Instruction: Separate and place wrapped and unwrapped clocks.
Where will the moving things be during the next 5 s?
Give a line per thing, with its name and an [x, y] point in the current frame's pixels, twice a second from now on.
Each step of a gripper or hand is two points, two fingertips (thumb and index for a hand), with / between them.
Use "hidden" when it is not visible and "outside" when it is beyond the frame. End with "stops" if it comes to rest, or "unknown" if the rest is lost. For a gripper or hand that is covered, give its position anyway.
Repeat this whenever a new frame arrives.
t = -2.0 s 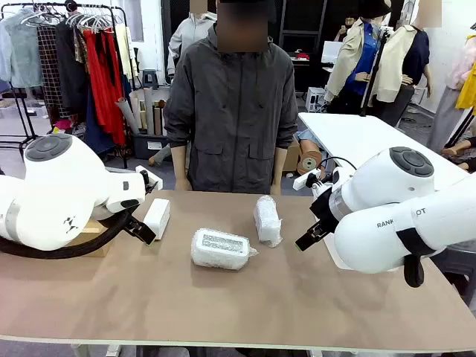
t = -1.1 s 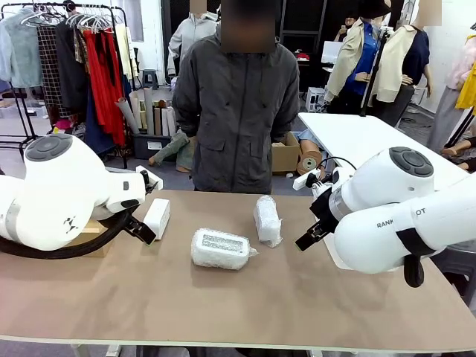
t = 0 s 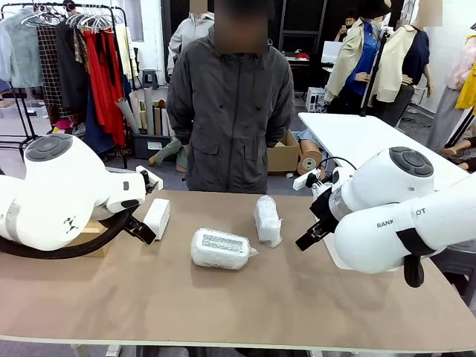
robot's left gripper: [151, 242]/[126, 226] [156, 250]/[133, 233] [152, 239]/[135, 222] [142, 231]/[139, 207] [142, 232]/[140, 207] [139, 232]/[138, 207] [126, 214]/[131, 190] [107, 202]/[123, 179] [97, 193]/[111, 175] [94, 179]/[108, 163] [100, 161]/[113, 145]
robot's right gripper: [322, 230]/[299, 247] [312, 234]/[290, 250] [308, 226]/[291, 243] [309, 214]/[303, 233] [311, 214]/[306, 234] [310, 213]/[305, 233] [303, 190]/[303, 206] [309, 170]/[316, 185] [319, 165]/[331, 179] [326, 150]/[338, 161] [326, 148]/[338, 159]

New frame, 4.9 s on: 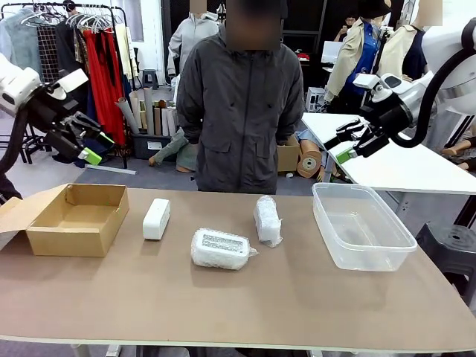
hand on the left: outside [203, 186]/[202, 192] [206, 194]/[203, 201] [213, 186]/[212, 193] [221, 175]/[223, 182] [232, 167]/[236, 175] [251, 174]/[257, 188] [252, 173]/[259, 188] [252, 172]/[260, 185] stops

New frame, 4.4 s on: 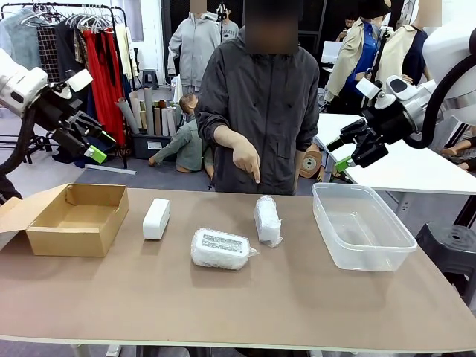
robot's left gripper: [104, 159]/[114, 144] [105, 160]/[114, 145] [143, 161]/[145, 147] [189, 170]/[180, 158] [211, 176]/[199, 165] [207, 177]/[195, 165] [219, 177]/[200, 165] [250, 175]/[226, 167] [270, 188]/[244, 179] [279, 199]/[252, 189] [278, 199]/[251, 189]

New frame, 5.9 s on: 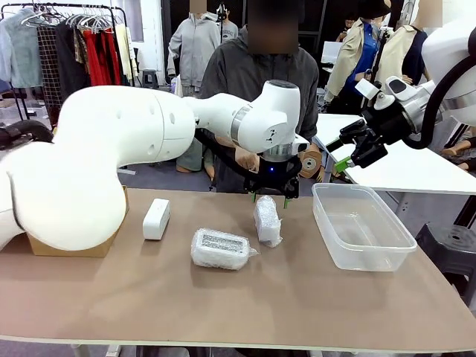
bubble-wrapped white clock: [268, 221] [268, 221] [268, 221] [269, 221] [270, 220] [269, 208] [260, 188] [247, 163] [233, 136] [223, 120] [224, 120]
hand on the left: [252, 169]/[259, 181] [253, 171]/[260, 183] outside outside outside [208, 183]/[205, 189] outside outside outside outside outside
robot's left gripper: [285, 205]/[256, 200] [286, 213]/[257, 209] [283, 216]/[255, 214] [281, 220]/[259, 219] [278, 219]/[263, 218] [278, 205]/[263, 204] [270, 185]/[253, 182] [260, 162]/[243, 159] [246, 135]/[227, 133] [236, 118]/[217, 116] [239, 118]/[219, 116]

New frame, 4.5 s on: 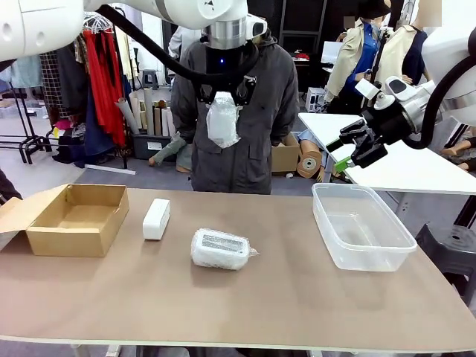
bubble-wrapped white clock: [223, 120] [224, 120] [225, 120] [225, 120] [225, 120] [225, 120] [225, 120] [215, 122] [170, 122] [123, 128] [120, 131]
robot's left gripper: [236, 118]/[217, 116] [239, 118]/[219, 116] [238, 117]/[219, 116] [238, 117]/[219, 116] [238, 117]/[219, 116] [238, 117]/[219, 116] [238, 117]/[219, 116] [228, 119]/[208, 116] [184, 124]/[163, 120] [138, 125]/[116, 119] [139, 129]/[117, 123]

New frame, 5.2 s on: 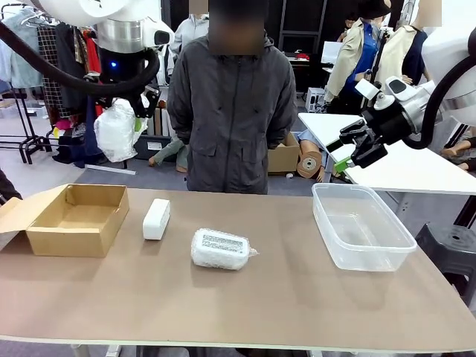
bubble-wrapped white clock: [119, 130] [105, 144] [85, 156] [65, 169] [64, 171] [60, 185] [57, 193] [64, 202] [64, 206] [63, 210] [62, 215]
robot's left gripper: [138, 128]/[117, 122] [124, 140]/[103, 136] [83, 158]/[63, 153] [83, 161]/[63, 157] [82, 163]/[63, 159] [77, 181]/[58, 176] [71, 188]/[52, 184] [77, 198]/[61, 195] [80, 200]/[64, 198] [78, 207]/[62, 204] [75, 214]/[59, 211]

